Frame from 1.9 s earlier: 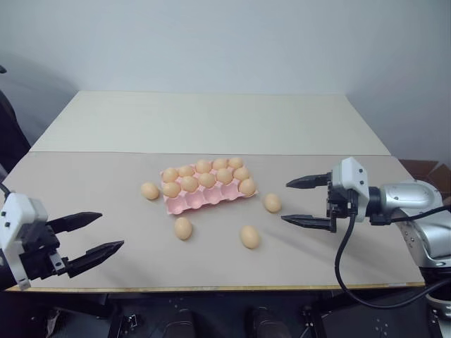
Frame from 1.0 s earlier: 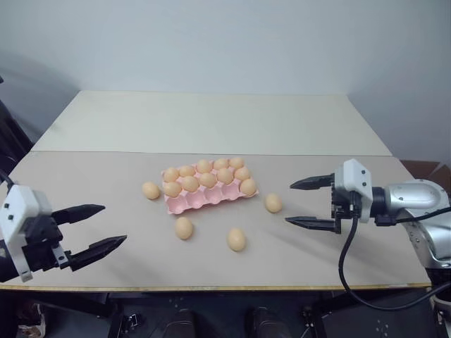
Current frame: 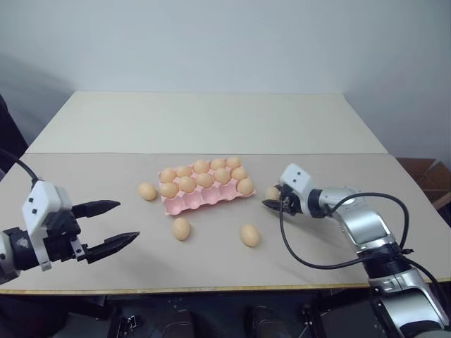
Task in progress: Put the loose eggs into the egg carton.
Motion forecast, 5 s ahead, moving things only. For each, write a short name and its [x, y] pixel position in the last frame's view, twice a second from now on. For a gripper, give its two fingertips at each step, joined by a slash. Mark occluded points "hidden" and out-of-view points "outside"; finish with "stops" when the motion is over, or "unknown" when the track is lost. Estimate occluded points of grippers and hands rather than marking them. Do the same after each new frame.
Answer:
brown egg: [273, 196] [231, 179] [227, 187] stops
brown egg: [249, 235] [244, 236] [244, 236] [246, 235] [246, 235] [245, 231] [234, 217] [220, 203] [212, 194] stops
left gripper: [121, 203]/[140, 232] [119, 205]/[139, 234] [118, 204]/[138, 233] [102, 203]/[124, 230] [110, 205]/[130, 233] [116, 208]/[135, 237] [115, 209]/[135, 238] [113, 208]/[134, 237] [107, 209]/[128, 238] [105, 212]/[125, 240] [118, 215]/[138, 240]
right gripper: [274, 187]/[262, 202] [232, 171]/[222, 187] [233, 161]/[220, 184] [274, 182]/[267, 213] [264, 206]/[260, 238] [246, 216]/[243, 242] [236, 199]/[231, 222] [236, 168]/[227, 194] [259, 150]/[249, 180] [270, 173]/[264, 204] [275, 186]/[271, 219]

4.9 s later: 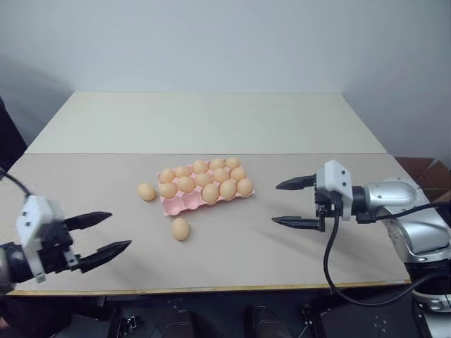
brown egg: [180, 229] [181, 229] [181, 229] [187, 208] [192, 187] [194, 192] [196, 197] stops
left gripper: [112, 214]/[132, 241] [141, 220]/[164, 236] [170, 225]/[196, 232] [178, 205]/[198, 211] [184, 183]/[203, 189] [144, 198]/[165, 211] [105, 214]/[128, 234] [109, 191]/[136, 208] [121, 177]/[152, 180] [129, 186]/[156, 189] [133, 192]/[157, 195]
right gripper: [276, 187]/[272, 219] [273, 185]/[268, 218] [270, 184]/[265, 216] [271, 182]/[265, 215] [271, 182]/[264, 214] [273, 185]/[266, 217] [274, 188]/[267, 220] stops

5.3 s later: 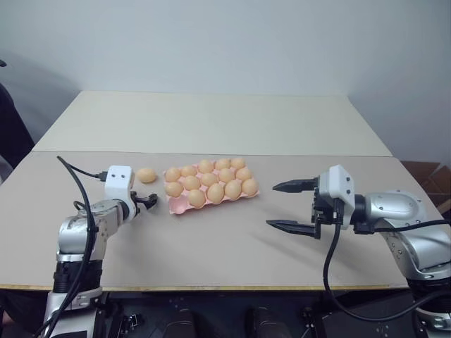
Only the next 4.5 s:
brown egg: [146, 175] [144, 170] [146, 170] [146, 176] [143, 183] [142, 184] [153, 190] [168, 196] [177, 203] [178, 203]
left gripper: [133, 193]/[156, 196] [124, 182]/[150, 184] [122, 172]/[149, 174] [125, 169]/[151, 171] [133, 176]/[158, 179] [137, 176]/[156, 179] [151, 180]/[169, 185] [170, 183]/[187, 192] [145, 191]/[167, 205] [101, 203]/[124, 222]

